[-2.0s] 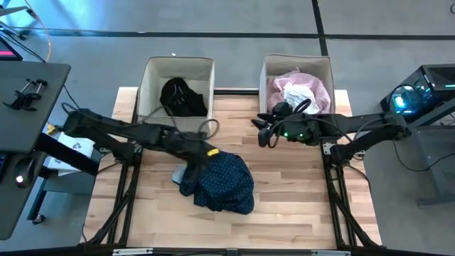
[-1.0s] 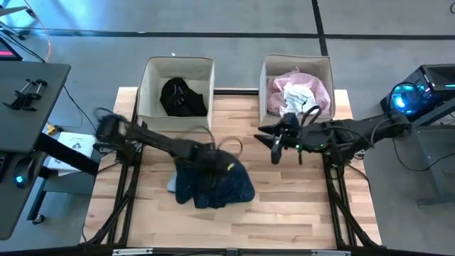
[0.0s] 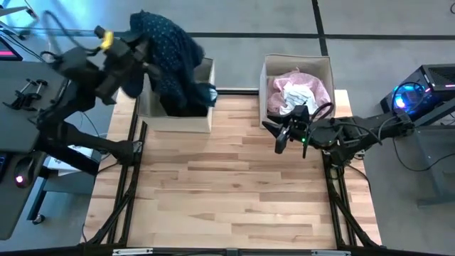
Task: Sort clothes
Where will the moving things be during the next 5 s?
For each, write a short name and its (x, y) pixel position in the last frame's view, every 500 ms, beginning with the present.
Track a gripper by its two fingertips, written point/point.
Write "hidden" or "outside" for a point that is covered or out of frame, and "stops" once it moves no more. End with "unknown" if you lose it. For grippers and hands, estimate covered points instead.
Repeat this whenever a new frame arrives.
navy polka-dot garment: (171, 63) (176, 91) (181, 95) (181, 95) (180, 101) (177, 107) (175, 109) stops
beige fabric bin: (177, 94) (177, 94) (177, 94) (177, 94) (175, 101) (173, 108) stops
beige fabric bin: (297, 92) (297, 92) (297, 92) (297, 92) (294, 102) (294, 109) stops
robot's left gripper: (149, 28)/(150, 28) (180, 83)/(181, 84) (183, 75)/(189, 79) (180, 108)/(182, 115) (179, 122)/(180, 128) (174, 142)/(174, 142) (175, 125)/(176, 128) (169, 112)/(171, 117) (162, 85)/(163, 90) (164, 81)/(165, 85) (174, 76)/(175, 80)
robot's right gripper: (263, 122)/(267, 117) (264, 116)/(268, 111) (264, 117)/(269, 112) (276, 122)/(279, 113) (275, 126)/(275, 123) (267, 150)/(267, 150) (276, 125)/(277, 121) (278, 112)/(281, 105) (307, 139)/(306, 136) (330, 143)/(330, 143) (316, 161)/(316, 161)

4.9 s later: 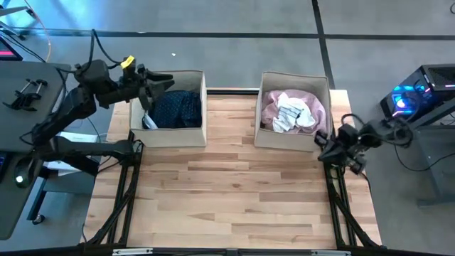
robot's left gripper: (172, 76)/(173, 80) (176, 77)/(177, 80) (176, 77)/(177, 80) (177, 81)/(178, 84) (178, 84)/(179, 88) (162, 87)/(162, 93) (179, 106)/(177, 112) (195, 111)/(194, 116) (184, 129)/(182, 135) (171, 133)/(167, 139) (177, 140)/(175, 146)
robot's right gripper: (319, 159)/(319, 159) (296, 177)/(296, 177) (289, 145)/(289, 145) (298, 149)/(298, 149) (295, 157)/(295, 157) (287, 152)/(287, 152) stops

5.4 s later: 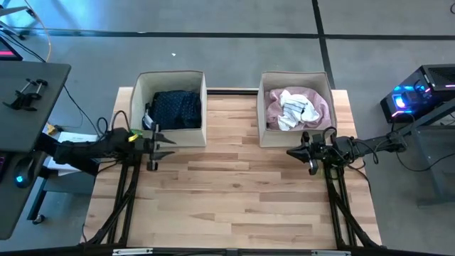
robot's left gripper: (176, 145)/(175, 152) (174, 143)/(173, 150) (168, 135)/(168, 143) (168, 127)/(163, 128) (181, 135)/(182, 139) (179, 146)/(178, 152) stops

